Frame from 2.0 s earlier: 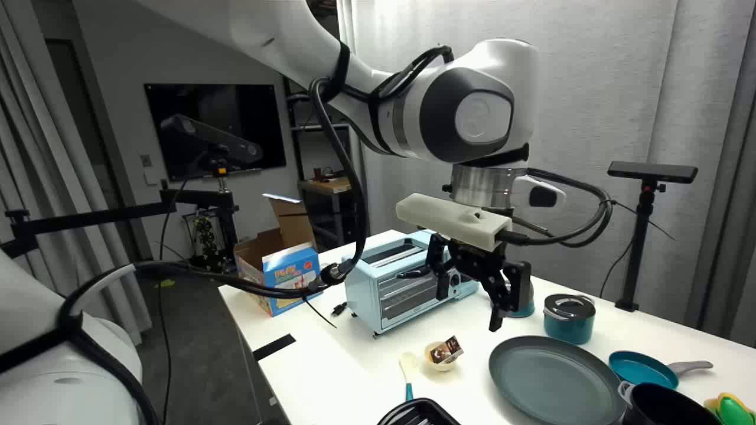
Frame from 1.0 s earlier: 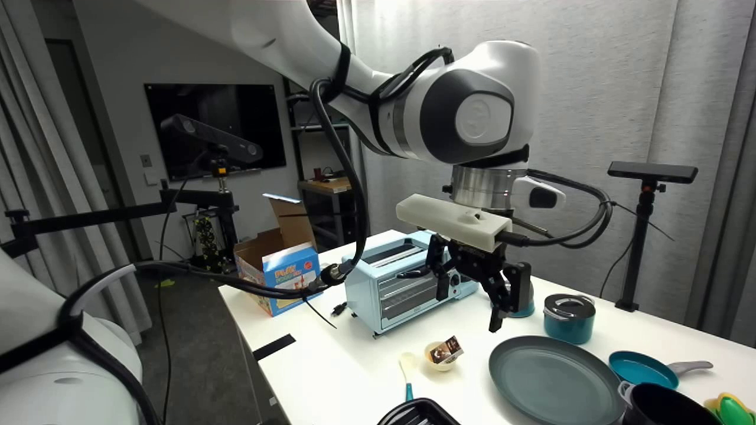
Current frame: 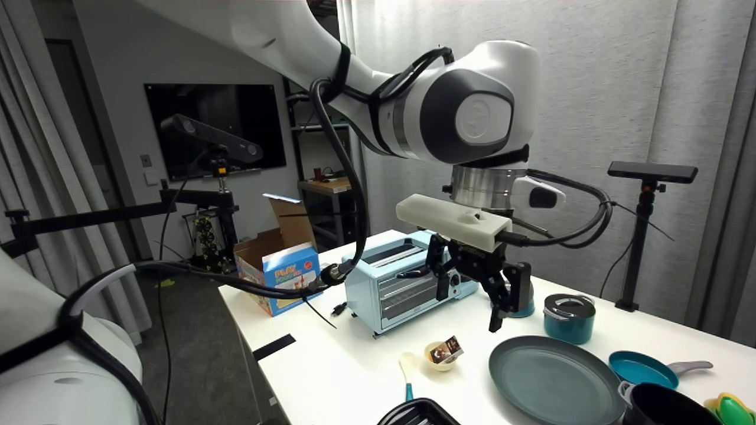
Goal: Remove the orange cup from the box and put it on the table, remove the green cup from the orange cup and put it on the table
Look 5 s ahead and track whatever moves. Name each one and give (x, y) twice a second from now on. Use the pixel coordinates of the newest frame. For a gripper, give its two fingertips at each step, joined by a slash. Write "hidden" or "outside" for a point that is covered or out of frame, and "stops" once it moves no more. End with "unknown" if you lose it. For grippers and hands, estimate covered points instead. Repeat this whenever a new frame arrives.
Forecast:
gripper: (492, 328)/(443, 300) (492, 328)/(443, 300) (492, 329)/(443, 300) (496, 331)/(447, 302) (529, 335)/(473, 304) (582, 349)/(514, 313) (659, 360)/(575, 319) (709, 386)/(613, 337) (728, 404)/(631, 352) (742, 421)/(645, 367) outside/(649, 382)

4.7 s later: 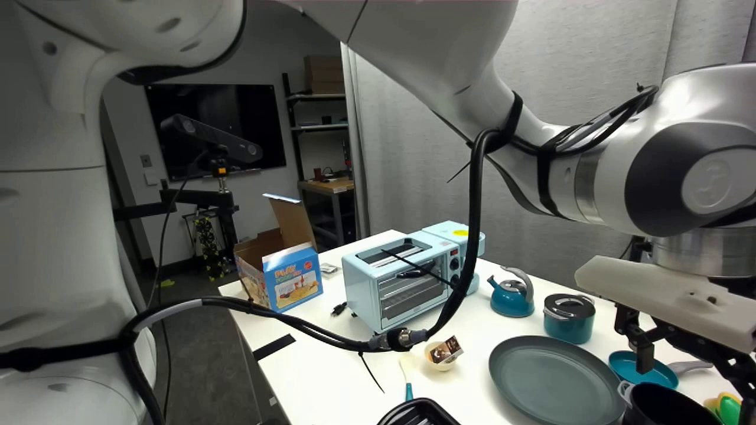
gripper: outside/(649, 374) outside/(646, 390) outside/(639, 410) outside outside outside outside outside outside outside outside

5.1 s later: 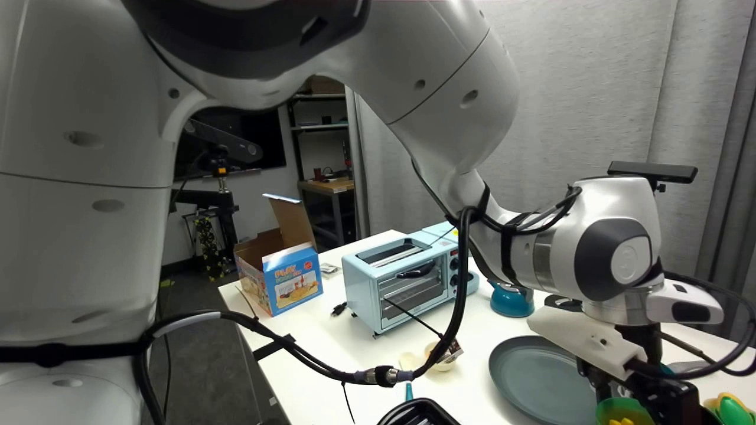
orange cup: hidden (610, 407) (588, 380) (570, 369) (558, 376) (548, 387) (539, 398) (530, 408) (524, 407) (519, 405) (517, 405)
green cup with yellow pieces: (627, 423) (607, 396) (585, 368) (567, 358) (555, 365) (546, 377) (537, 387) (529, 397) (523, 397) (518, 395) (517, 395)
gripper: outside/(609, 413) (636, 401)/(587, 376) (612, 366)/(567, 350) (590, 350)/(548, 337) (578, 362)/(538, 349) (566, 381)/(527, 367) (554, 403)/(515, 386) (550, 403)/(513, 385) (541, 400)/(507, 380) stops

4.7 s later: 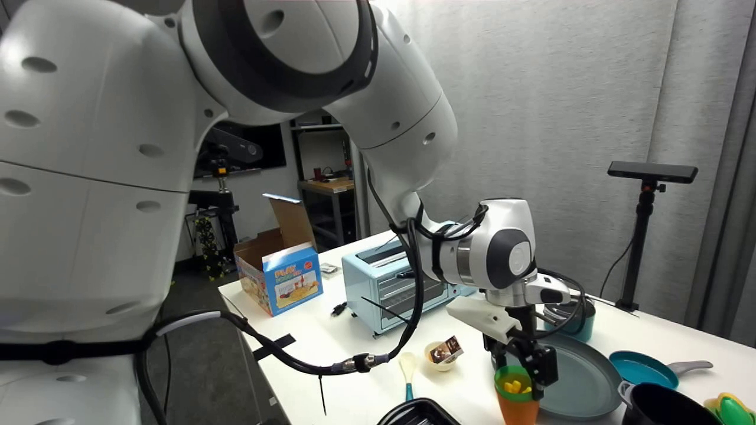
orange cup: (517, 404) (517, 405) (517, 407) (523, 411) (533, 418) (542, 421) (548, 422) stops
green cup with yellow pieces: (516, 394) (517, 396) (517, 397) (523, 402) (532, 409) (542, 413) (548, 408) (546, 394) (542, 389) (538, 383) (531, 376)
gripper: (536, 398)/(504, 377) (540, 399)/(503, 374) (543, 400)/(504, 375) (546, 400)/(508, 374) (539, 398)/(518, 383) (531, 393)/(529, 392) (532, 391)/(531, 390) (530, 372)/(529, 371) (529, 364)/(528, 363) (525, 359)/(524, 359) (518, 356)/(517, 355)

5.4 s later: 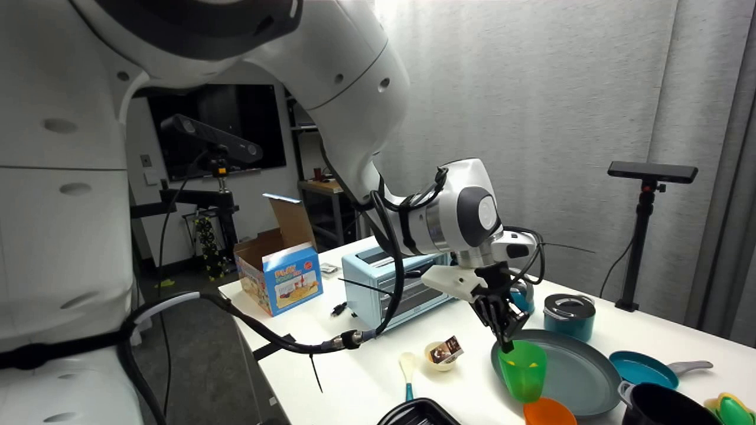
green cup with yellow pieces: (523, 371) (518, 374) (512, 377) (515, 379) (514, 379) (510, 380) (504, 377) (491, 379) (487, 385) (484, 391) (484, 391)
gripper: (508, 350)/(507, 349) (496, 350)/(494, 349) (496, 358)/(495, 358) (500, 360)/(499, 359) (500, 360)/(499, 359) (495, 360)/(494, 360) (493, 357)/(492, 357) (474, 361)/(472, 361) (472, 364)/(470, 364) (478, 367)/(470, 364) (488, 368)/(462, 357)

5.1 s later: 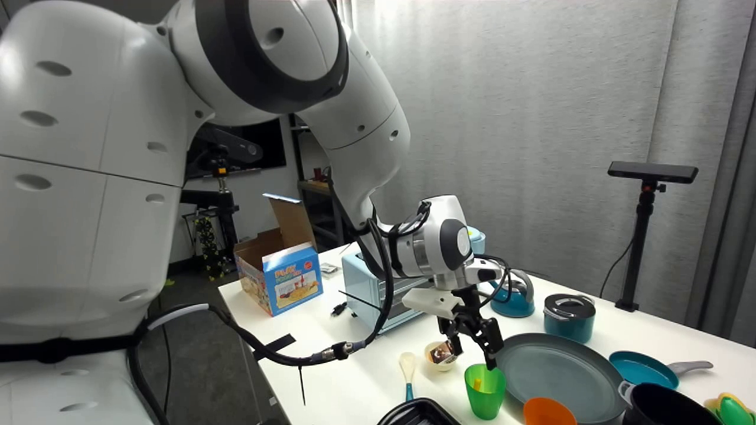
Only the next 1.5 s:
gripper: (491, 367)/(460, 354) (500, 356)/(467, 344) (510, 344)/(477, 334) (515, 347)/(482, 335)

